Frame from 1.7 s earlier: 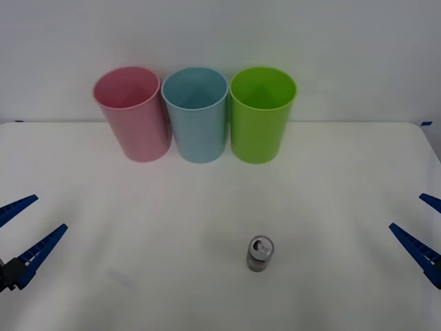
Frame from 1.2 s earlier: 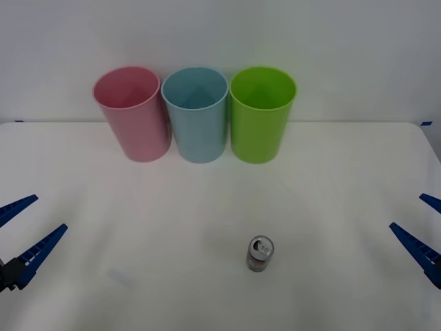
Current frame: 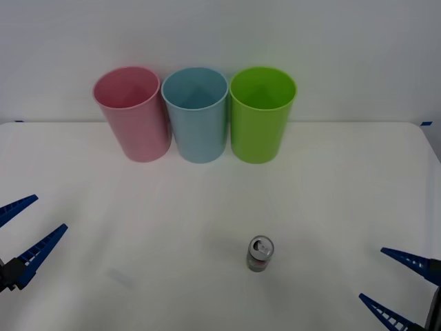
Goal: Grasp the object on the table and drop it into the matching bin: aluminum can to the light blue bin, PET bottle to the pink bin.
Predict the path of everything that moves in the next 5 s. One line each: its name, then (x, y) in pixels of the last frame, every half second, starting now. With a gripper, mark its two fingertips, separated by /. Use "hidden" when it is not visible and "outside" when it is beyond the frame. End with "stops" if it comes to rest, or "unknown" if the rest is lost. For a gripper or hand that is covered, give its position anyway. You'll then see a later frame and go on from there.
black aluminum can: (260, 254) (260, 254) (260, 254) (260, 254) (260, 254) (260, 254) (260, 254) (258, 251) (263, 235) (269, 218) (274, 201)
robot's right gripper: (364, 293)/(384, 251) (332, 294)/(348, 254) (299, 282)/(318, 245) (272, 276)/(293, 240) (252, 273)/(273, 237) (237, 266)/(260, 231) (237, 263)/(257, 232) (246, 249)/(249, 245) (250, 241)/(251, 239) (258, 224)/(260, 222) (260, 192)/(262, 190)

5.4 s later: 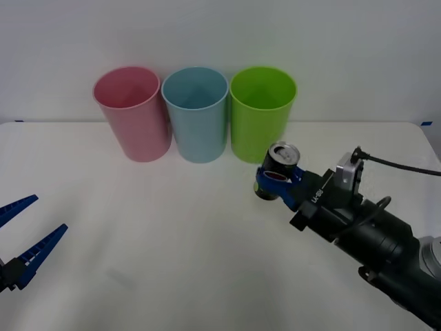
black aluminum can: (276, 171) (265, 125) (243, 83) (218, 61) (201, 50) (193, 52) (192, 51) hidden hidden hidden hidden
robot's right gripper: (260, 160)/(262, 159) (252, 113)/(254, 111) (229, 76)/(232, 75) (206, 52)/(209, 51) (191, 42)/(194, 41) (185, 43)/(187, 43) (177, 46)/(195, 44) (166, 49)/(206, 44) (178, 63)/(218, 52) (209, 100)/(248, 82) (247, 141)/(283, 116)

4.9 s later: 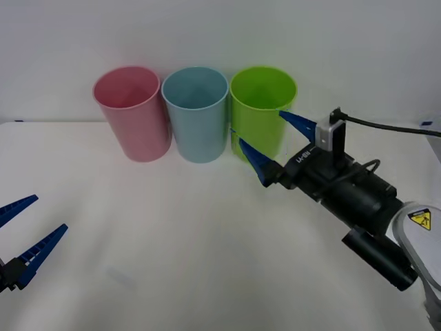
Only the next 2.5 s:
robot's right gripper: (241, 136)/(278, 112) (280, 178)/(313, 150) (316, 223)/(345, 189) (344, 257)/(371, 216) (365, 274)/(392, 231) (368, 278)/(394, 236)

